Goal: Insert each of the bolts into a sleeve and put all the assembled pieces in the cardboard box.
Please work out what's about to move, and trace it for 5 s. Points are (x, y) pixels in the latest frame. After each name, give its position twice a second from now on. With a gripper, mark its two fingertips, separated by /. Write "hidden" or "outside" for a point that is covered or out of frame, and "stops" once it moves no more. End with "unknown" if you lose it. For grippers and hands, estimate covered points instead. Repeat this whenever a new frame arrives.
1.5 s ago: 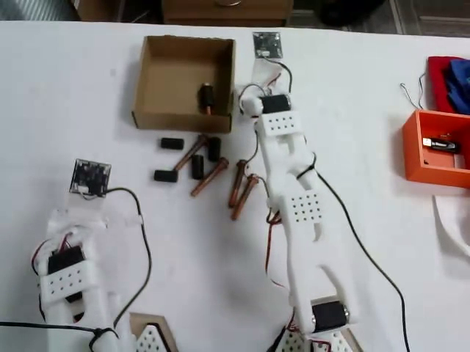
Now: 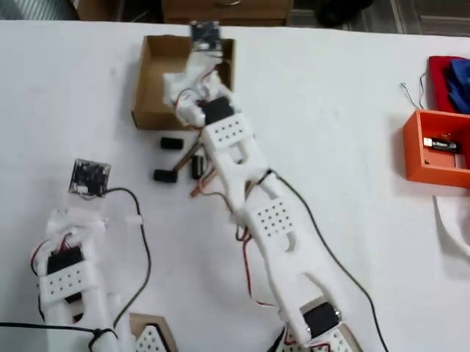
left gripper: (76, 233)/(85, 235) (76, 233)/(85, 235) (76, 233)/(85, 235) (76, 233)/(85, 235) (76, 233)/(85, 235) (76, 233)/(85, 235) (76, 233)/(85, 235) (76, 233)/(85, 235) (76, 233)/(85, 235) (59, 236)/(71, 235) (50, 246)/(66, 239)
right gripper: (184, 87)/(204, 82) (190, 94)/(208, 90) (196, 101)/(212, 97) (195, 97)/(211, 94) (195, 101)/(211, 99) (197, 96)/(214, 93) (183, 62)/(205, 60) (225, 57)/(248, 55) (281, 59)/(304, 56) (198, 168)/(217, 156) (184, 166)/(203, 157)

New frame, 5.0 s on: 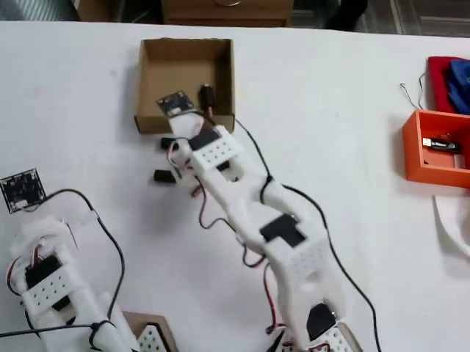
black sleeve: hidden hidden hidden hidden hidden (357, 89) (416, 64) (412, 60) (410, 57) (410, 57) (383, 70)
left gripper: (50, 246)/(66, 239) (51, 245)/(67, 239) (52, 245)/(68, 238) (53, 244)/(69, 238) (103, 205)/(119, 208) (153, 165)/(168, 179) (198, 157)/(214, 172) (207, 162)/(221, 174) (215, 162)/(226, 171) (220, 151)/(228, 158) (195, 139)/(204, 144)
right gripper: (184, 166)/(203, 157) (186, 168)/(203, 160) (189, 169)/(204, 163) (192, 170)/(204, 166) (270, 132)/(285, 129) (347, 94)/(366, 93) (402, 63)/(427, 70) (398, 58)/(425, 66) (395, 56)/(423, 64) (395, 55)/(423, 63) (369, 69)/(396, 74)

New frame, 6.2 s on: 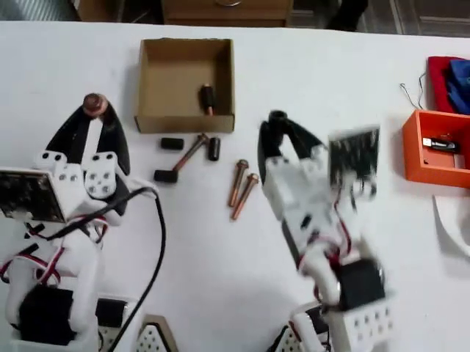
black sleeve: (277, 122) hidden hidden hidden hidden hidden (270, 159) (270, 161) (277, 122) (215, 40) (199, 65)
copper bolt: (95, 106) (154, 106) (213, 105) (272, 105) (271, 120) (271, 136) (271, 148) (272, 155) (279, 112) (215, 32) (198, 63)
left gripper: (86, 107)/(105, 105) (145, 105)/(164, 107) (204, 104)/(222, 108) (263, 102)/(281, 110) (262, 118)/(280, 125) (262, 134)/(278, 141) (263, 135)/(282, 143) (211, 89)/(254, 98) (51, 166)/(84, 165) (57, 230)/(87, 227) (59, 233)/(88, 230)
right gripper: (266, 123)/(286, 120) (264, 134)/(284, 129) (263, 146)/(282, 139) (261, 157)/(280, 149) (261, 157)/(280, 150) (261, 157)/(280, 151) (261, 157)/(280, 151) (261, 156)/(281, 153) (265, 114)/(289, 111) (209, 42)/(222, 39) (192, 71)/(205, 69)

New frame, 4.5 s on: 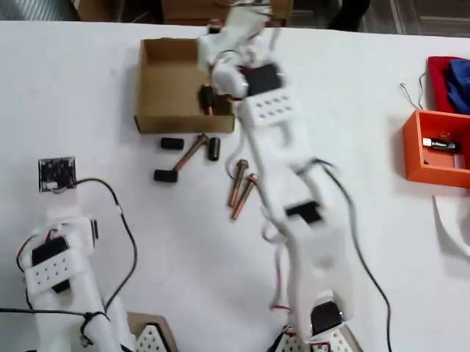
assembled bolt and sleeve: (207, 99) hidden hidden hidden hidden hidden hidden hidden hidden hidden (220, 103)
black sleeve: (215, 40) (199, 65) hidden hidden hidden hidden (192, 107) hidden hidden (190, 110) (191, 110)
copper bolt: (215, 32) (198, 63) (195, 78) (196, 89) (197, 95) (195, 101) (191, 104) stops
right gripper: (209, 42)/(222, 39) (192, 71)/(205, 69) (189, 85)/(202, 83) (190, 96)/(203, 93) (191, 101)/(205, 99) (189, 106)/(207, 102) (200, 91)/(220, 87) (197, 110)/(217, 104) (198, 109)/(219, 103) (208, 105)/(231, 100) (224, 99)/(246, 96)

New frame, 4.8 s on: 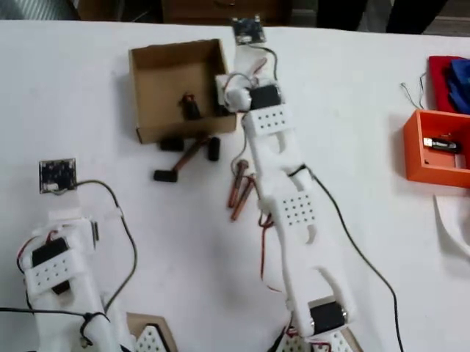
cardboard box: (181, 91) (181, 91) (181, 91) (181, 91) (181, 91) (181, 91) (182, 91) (183, 92) (184, 94) (186, 98) (186, 99)
black sleeve: (191, 110) (191, 110) (191, 110) (191, 110) (191, 110) (191, 110) (191, 111) (192, 111) (194, 115) (197, 121) (197, 122)
copper bolt: (190, 106) (190, 106) (190, 106) (190, 106) (190, 106) (190, 106) (191, 107) (191, 107) (193, 110) (196, 116) (197, 117)
black sleeve: (214, 149) (214, 149) (214, 149) (214, 149) (214, 149) (214, 149) (214, 149) (214, 149) (217, 153) (222, 158) (223, 160)
right gripper: (223, 99)/(246, 95) (224, 100)/(247, 96) (225, 100)/(247, 96) (225, 100)/(247, 97) (224, 99)/(246, 95) (223, 100)/(244, 96) (224, 106)/(244, 102) (224, 112)/(243, 108) (226, 118)/(244, 114) (228, 124)/(245, 120) (228, 126)/(244, 121)

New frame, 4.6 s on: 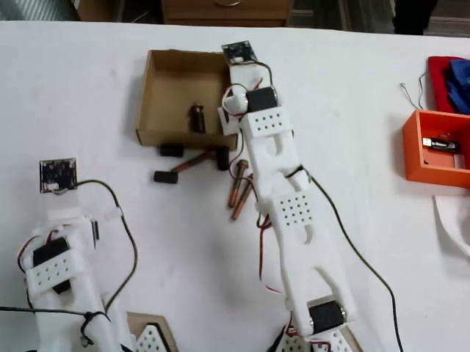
right gripper: (228, 125)/(245, 121) (228, 126)/(244, 121) (227, 126)/(243, 122) (226, 128)/(243, 123) (226, 129)/(242, 124) (227, 121)/(244, 115) (232, 98)/(250, 92) (270, 53)/(303, 45) (304, 76)/(342, 67) (280, 143)/(309, 137) (256, 167)/(282, 161)

